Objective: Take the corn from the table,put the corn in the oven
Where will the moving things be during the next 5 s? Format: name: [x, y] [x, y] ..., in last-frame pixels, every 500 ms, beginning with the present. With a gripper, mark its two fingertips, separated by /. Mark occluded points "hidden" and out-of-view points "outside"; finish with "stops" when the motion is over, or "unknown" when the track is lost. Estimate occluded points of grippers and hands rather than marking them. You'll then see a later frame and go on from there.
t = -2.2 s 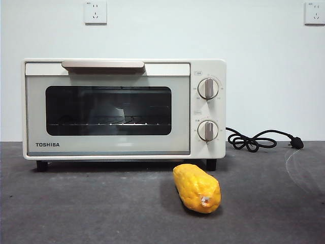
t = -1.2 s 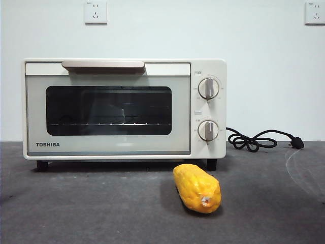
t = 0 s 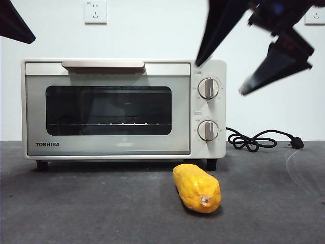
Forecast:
yellow corn cob: [197, 188] [197, 188] [194, 181] [193, 113] [206, 23] [224, 13] [226, 14] [229, 15] [226, 14] hidden [90, 24]
oven door with glass window: [108, 109] [108, 109] [108, 109] [108, 109] [108, 109] [108, 109] [108, 109] [105, 114] [100, 148] [99, 165] [99, 165]
left gripper: [32, 42]/[35, 39] [32, 42]/[35, 39] [35, 39]/[38, 36] [57, 28]/[59, 25] [85, 27]/[87, 24] [93, 46]/[96, 43] [96, 61]/[98, 58] [94, 67]/[97, 65] outside outside outside
right gripper: [198, 65]/[241, 93] [174, 137]/[223, 150] [168, 172]/[209, 171] [174, 104]/[202, 101] [187, 13]/[214, 14] [205, 0]/[223, 5] [206, 1]/[225, 6] [208, 2]/[227, 7] [206, 1]/[225, 6] outside [77, 14]/[97, 18]

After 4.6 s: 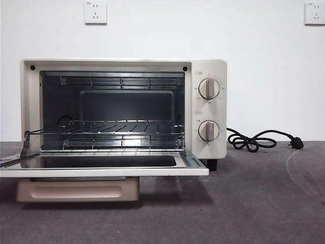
yellow corn cob: hidden [91, 26] [105, 93] [113, 105] [115, 116] stops
right gripper: outside [78, 15]/[98, 20] [98, 96]/[105, 87] [108, 109]/[113, 101] [107, 119]/[112, 111] [91, 106]/[99, 103] [94, 53]/[118, 45] [169, 16]/[178, 15] [201, 19]/[206, 21] [232, 21]/[237, 23] [238, 18]/[243, 20]

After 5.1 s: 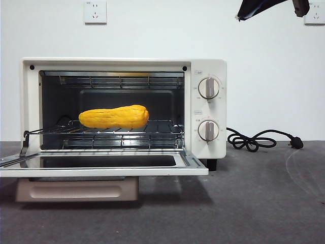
yellow corn cob: [115, 117] [117, 110] [121, 109] [122, 113] stops
oven door with glass window: [99, 165] [100, 139] [105, 108] [108, 109] stops
left gripper: outside outside [13, 94]/[15, 92] [22, 64]/[24, 61] [22, 52]/[24, 50] outside outside outside outside outside outside
right gripper: [238, 18]/[242, 20] [238, 18]/[242, 20] [238, 18]/[242, 20] [237, 18]/[242, 20] [237, 18]/[241, 20] [237, 18]/[241, 20] [235, 19]/[239, 21] [224, 21]/[229, 24] [220, 19]/[224, 22] stops

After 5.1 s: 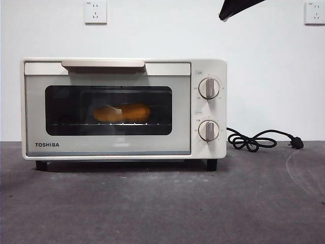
right gripper: [219, 17]/[224, 20] [220, 17]/[224, 20] [220, 17]/[224, 20] [220, 17]/[224, 20] [220, 17]/[224, 20] [250, 29]/[254, 32] [314, 47]/[317, 50] outside outside outside outside

